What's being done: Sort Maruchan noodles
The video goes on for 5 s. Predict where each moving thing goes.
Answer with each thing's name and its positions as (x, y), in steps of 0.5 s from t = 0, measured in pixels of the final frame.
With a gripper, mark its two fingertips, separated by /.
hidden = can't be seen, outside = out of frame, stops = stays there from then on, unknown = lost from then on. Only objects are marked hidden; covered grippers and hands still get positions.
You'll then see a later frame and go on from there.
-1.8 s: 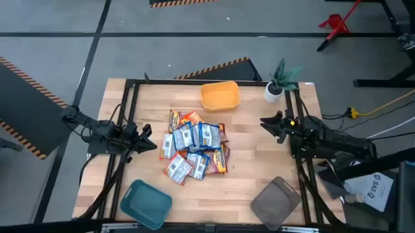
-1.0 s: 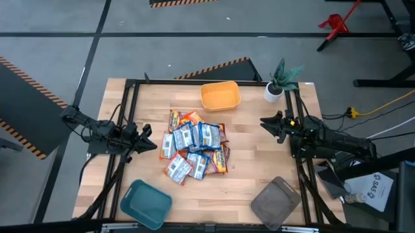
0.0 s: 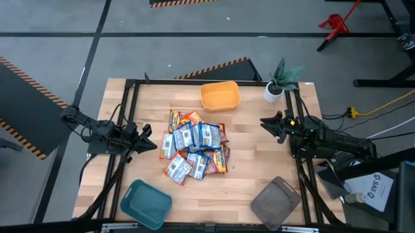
robot's left gripper: (157, 147)/(156, 148) (157, 146)/(157, 146) (158, 131)/(158, 132) (157, 121)/(157, 121) (150, 113)/(150, 113) (145, 108)/(142, 111) (163, 118)/(162, 126) (167, 118)/(167, 126) (168, 117)/(168, 125) stops
robot's right gripper: (260, 125)/(259, 121) (261, 119)/(260, 117) (262, 115)/(262, 114) (266, 110)/(265, 108) (274, 104)/(272, 102) (252, 106)/(253, 98) (228, 120)/(230, 110) (219, 145)/(223, 133) (209, 159)/(210, 145) (211, 154)/(214, 141) (211, 151)/(214, 138)

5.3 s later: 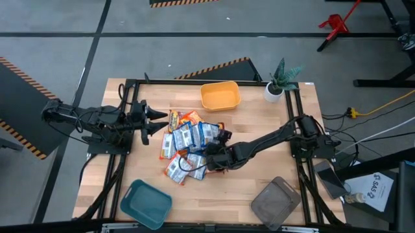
blue noodle packet: (209, 135) (211, 136) (211, 134) (224, 152) (254, 176) (275, 192) (274, 195) (272, 198) (271, 201) (268, 205) (268, 205)
robot's left gripper: (168, 115)/(169, 123) (168, 115)/(169, 122) (168, 114)/(168, 122) (167, 113)/(168, 121) (167, 111)/(168, 118) (166, 108)/(168, 115) stops
robot's right gripper: (210, 149)/(214, 138) (212, 148)/(212, 147) (212, 144)/(212, 144) (226, 161)/(226, 161) (264, 204)/(264, 204) (281, 201)/(281, 201) (280, 204)/(280, 204) (278, 207)/(278, 207) (275, 211)/(278, 206) (270, 219)/(272, 212) (266, 217)/(268, 211)

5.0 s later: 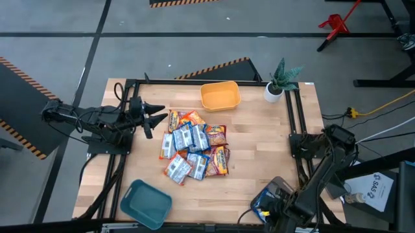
orange and white noodle packet: (178, 168) (178, 168) (178, 168) (178, 168) (178, 168) (178, 168) (179, 170) (181, 172) (181, 172) (182, 173) (186, 173)
robot's left gripper: (165, 107)/(168, 114) (165, 106)/(167, 112) (167, 111)/(168, 118) (165, 132)/(165, 139) (159, 159)/(157, 166) (163, 167)/(161, 174) (169, 171)/(166, 179) (170, 172)/(168, 179) (171, 177)/(168, 182) (172, 178)/(172, 179) (176, 177)/(176, 177)
robot's right gripper: (266, 217)/(268, 211) (261, 212)/(263, 206) (256, 210)/(259, 204) (218, 178)/(221, 170) (190, 169)/(194, 159) (188, 170)/(192, 160) (188, 171)/(192, 161) (190, 171)/(195, 161) stops

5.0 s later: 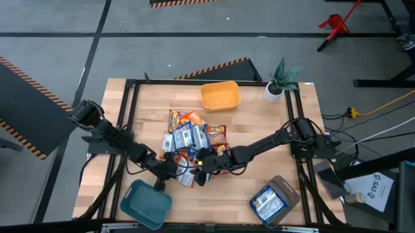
orange and white noodle packet: (186, 173) (188, 173) (189, 172) (188, 170) (185, 157) (185, 120) (206, 95) (212, 90) (214, 93) (216, 96) (219, 98)
robot's left gripper: (176, 177)/(176, 177) (180, 172)/(180, 173) (182, 172)/(182, 172) (181, 171)/(181, 171) (177, 159)/(176, 160) (171, 127)/(172, 129) (163, 112)/(164, 115) stops
robot's right gripper: (190, 173)/(195, 164) (190, 176)/(194, 167) (191, 173)/(194, 169) (191, 171)/(192, 168) (187, 158)/(188, 155) (189, 119)/(191, 117) (207, 95)/(210, 94) (213, 91)/(216, 91) (211, 95)/(214, 95) (210, 95)/(217, 95) (218, 91)/(222, 90)

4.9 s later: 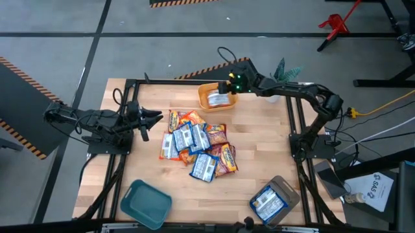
robot's left gripper: (162, 113)/(163, 116) (162, 114)/(163, 117) (162, 117)/(163, 120) (167, 135)/(168, 138) (173, 141)/(173, 141) (173, 143)/(173, 143) (175, 142)/(175, 142) stops
robot's right gripper: (217, 88)/(223, 88) (218, 96)/(218, 96) (222, 98)/(222, 98) (202, 119)/(205, 116) (193, 133)/(199, 129) (191, 131)/(198, 127) (190, 132)/(196, 129) (190, 134)/(197, 132) (189, 137)/(196, 134) (184, 138)/(192, 135) (185, 138)/(193, 135)

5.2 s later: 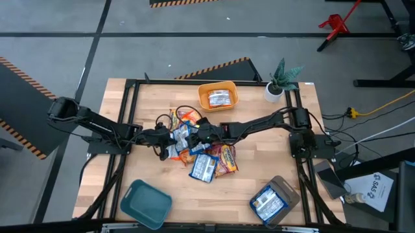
blue noodle packet: (182, 137) (182, 137) (182, 136) (182, 135) (185, 134) (237, 175) (262, 198) (266, 205) (267, 210) stops
robot's right gripper: (185, 139)/(192, 136) (184, 139)/(191, 136) (185, 140)/(188, 138) (185, 136)/(187, 135) (190, 138)/(192, 137) (253, 180)/(253, 175) (276, 197)/(274, 192) (278, 204)/(275, 200) (277, 209)/(274, 205) (279, 209)/(275, 205) (275, 210)/(271, 205)

